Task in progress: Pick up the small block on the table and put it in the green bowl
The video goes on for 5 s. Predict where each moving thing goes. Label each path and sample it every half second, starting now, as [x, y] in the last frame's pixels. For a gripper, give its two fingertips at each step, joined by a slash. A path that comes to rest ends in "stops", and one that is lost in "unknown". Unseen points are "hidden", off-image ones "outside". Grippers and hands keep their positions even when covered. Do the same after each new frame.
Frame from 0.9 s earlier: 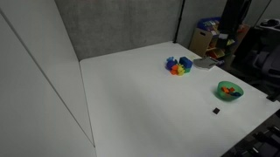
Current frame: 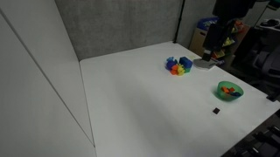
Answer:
small dark brown block: [216, 111] [216, 111] [216, 111] [216, 111] [216, 111] [216, 111] [215, 111] [214, 108] [216, 90] [227, 79] [231, 84]
gripper: [219, 51]/[209, 59] [216, 66]/[206, 75] [218, 83]/[208, 90] [218, 94]/[209, 101] [221, 103]/[213, 109] [222, 106]/[213, 112] [219, 109]/[213, 114] [216, 108]/[213, 110] [215, 89]/[212, 91] [230, 78]/[226, 79] [248, 74]/[239, 76]

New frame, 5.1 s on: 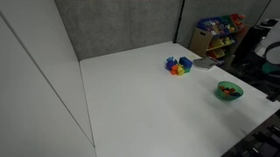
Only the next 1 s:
gripper: [250, 73]/[239, 76] [250, 67]/[236, 73] [252, 61]/[237, 66]

